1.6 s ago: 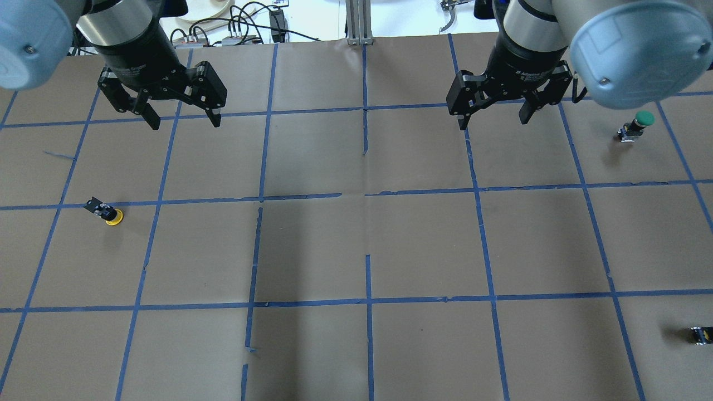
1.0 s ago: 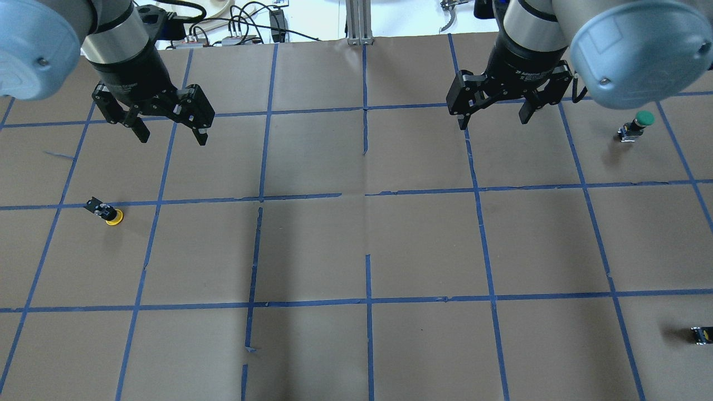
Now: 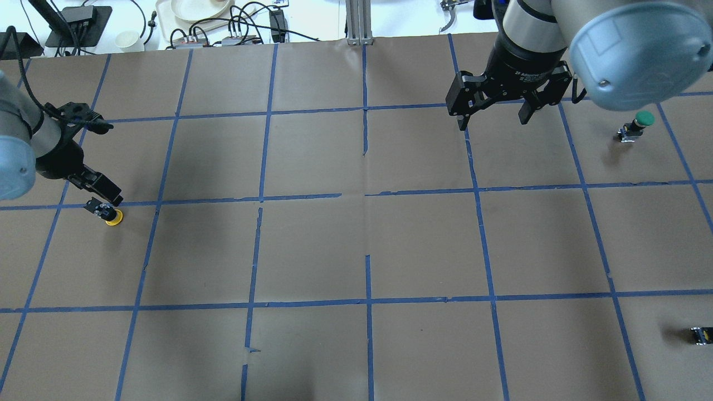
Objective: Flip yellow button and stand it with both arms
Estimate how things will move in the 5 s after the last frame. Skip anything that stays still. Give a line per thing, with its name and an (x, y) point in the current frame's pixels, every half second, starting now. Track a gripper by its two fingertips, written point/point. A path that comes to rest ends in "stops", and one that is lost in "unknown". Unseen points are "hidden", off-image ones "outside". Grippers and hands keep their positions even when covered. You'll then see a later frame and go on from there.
yellow push button: (105, 212) (105, 212) (105, 212) (105, 212) (105, 212) (104, 210) (107, 203) (134, 194) (198, 183) (259, 145) (298, 99)
robot's left gripper: (85, 185)/(119, 200) (83, 192)/(108, 213) (87, 193)/(109, 216) (87, 194)/(109, 216) (87, 196)/(109, 217) (92, 202)/(107, 215) (91, 193)/(101, 203) (122, 185)/(131, 195) (185, 176)/(196, 182) (250, 149)/(260, 143) (292, 103)/(298, 85)
robot's right gripper: (464, 126)/(520, 120) (464, 127)/(520, 121) (464, 127)/(520, 121) (464, 127)/(520, 121) (464, 127)/(520, 121) (464, 127)/(520, 121) (464, 127)/(520, 121) (465, 128)/(521, 123) (466, 129)/(523, 124) (472, 127)/(527, 128) (440, 127)/(479, 159)

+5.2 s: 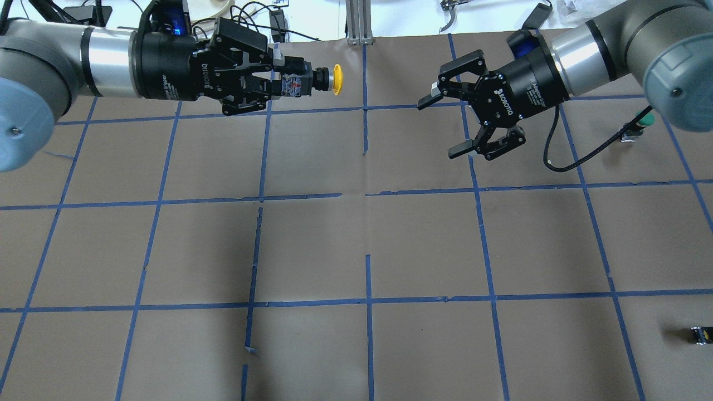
yellow push button: (311, 80) (326, 66) (332, 60) (332, 61) (332, 63) (332, 65) (332, 63) (331, 60) (337, 60) (350, 80) (389, 137)
robot's left gripper: (304, 88)/(308, 67) (325, 71)/(325, 45) (326, 70)/(325, 43) (326, 71)/(326, 44) (326, 73)/(326, 47) (326, 74)/(326, 47) (326, 73)/(326, 47) (324, 79)/(323, 39) (310, 91)/(311, 36) (274, 105)/(281, 57) (226, 131)/(249, 96)
robot's right gripper: (419, 109)/(449, 154) (393, 41)/(405, 106) (358, 27)/(369, 98) (349, 28)/(361, 94) (350, 26)/(361, 89) (350, 29)/(359, 86) (347, 43)/(353, 74) (347, 42)/(352, 73) (351, 42)/(357, 71) (366, 66)/(376, 88) (390, 124)/(405, 131)

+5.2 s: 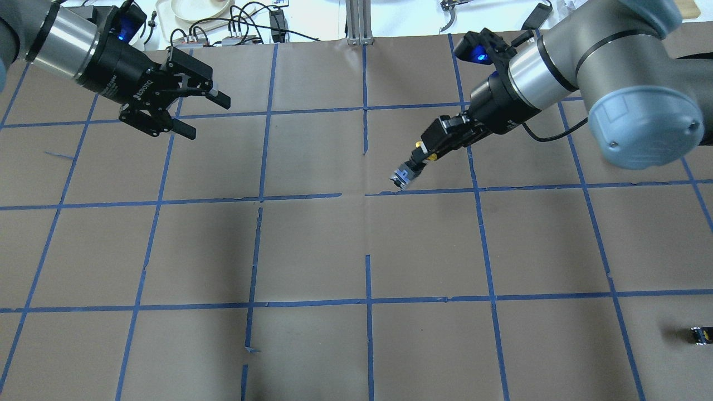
yellow push button: (410, 167) (478, 196) (553, 198) (613, 213) (641, 218) (668, 223) stops
robot's left gripper: (200, 133)/(231, 105) (190, 133)/(234, 125) (206, 134)/(253, 136) (177, 129)/(227, 133) (177, 132)/(228, 127) (172, 135)/(224, 131) stops
robot's right gripper: (413, 154)/(428, 153) (480, 196)/(487, 182) (558, 199)/(554, 181) (626, 213)/(609, 197) (668, 208)/(646, 198) (694, 224)/(672, 216) (688, 227)/(667, 219) (712, 222)/(666, 204) outside/(669, 167) (691, 168)/(638, 140) (632, 146)/(588, 107)

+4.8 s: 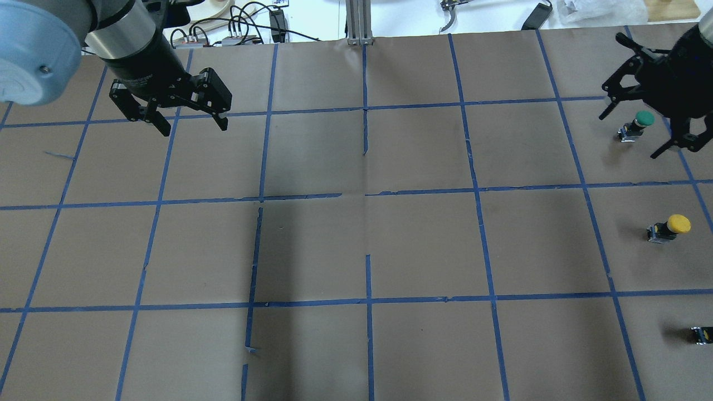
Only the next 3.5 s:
robot's right gripper: (657, 155)/(609, 120) (598, 135)/(567, 90) (541, 118)/(550, 74) (507, 122)/(550, 91) (506, 110)/(567, 95) (496, 100)/(559, 95) (487, 96)/(550, 93) (487, 94)/(550, 90)

